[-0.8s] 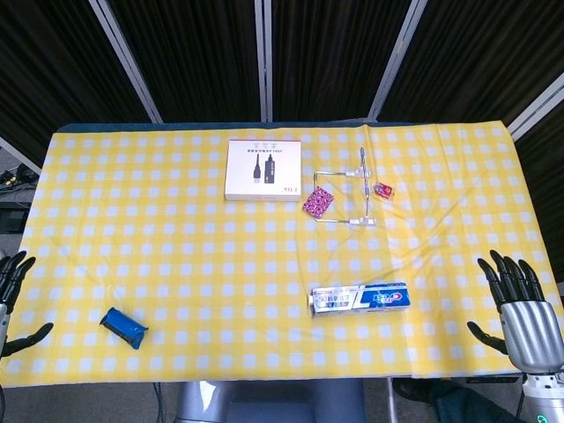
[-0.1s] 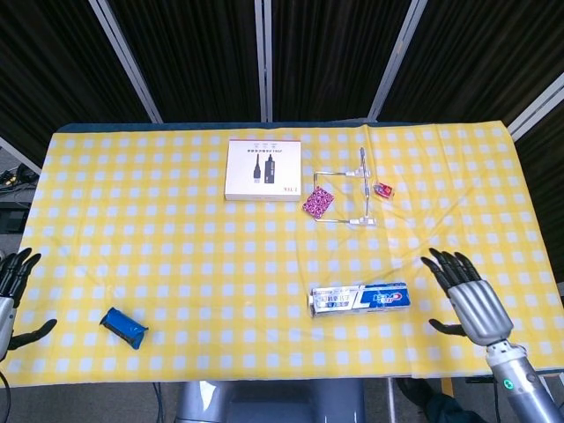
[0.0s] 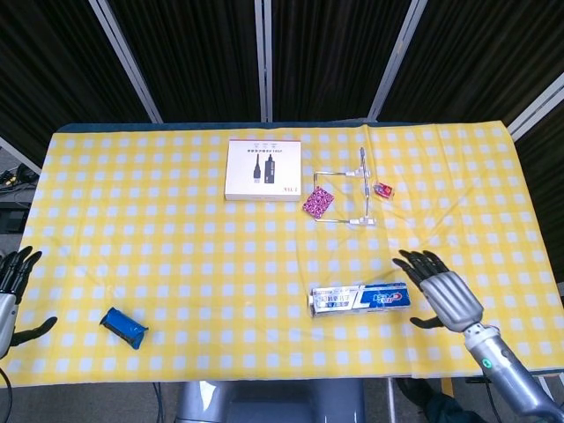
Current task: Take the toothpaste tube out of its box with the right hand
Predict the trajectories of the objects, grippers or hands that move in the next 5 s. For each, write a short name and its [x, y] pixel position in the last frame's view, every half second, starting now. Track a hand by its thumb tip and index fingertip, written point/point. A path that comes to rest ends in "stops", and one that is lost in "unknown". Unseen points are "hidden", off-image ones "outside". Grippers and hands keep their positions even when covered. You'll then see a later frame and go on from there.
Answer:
blue and white toothpaste box: [360, 299] [360, 299] [358, 297] [355, 278] [361, 246] [369, 222] [387, 199] [412, 186] [353, 248] [291, 270] [277, 272]
toothpaste tube: [350, 300] [350, 300] [348, 295] [345, 277] hidden [344, 237] [345, 247] [356, 294] [358, 303] stops
right robot hand: [411, 319]/[393, 259] [384, 317]/[361, 270] [367, 308]/[351, 278] [364, 291]/[349, 262] [372, 258]/[345, 246] [384, 233]/[345, 238] [402, 210]/[358, 221] [424, 199]/[387, 199] [369, 260]/[336, 244] [354, 283]/[319, 251] [423, 286]/[396, 239]

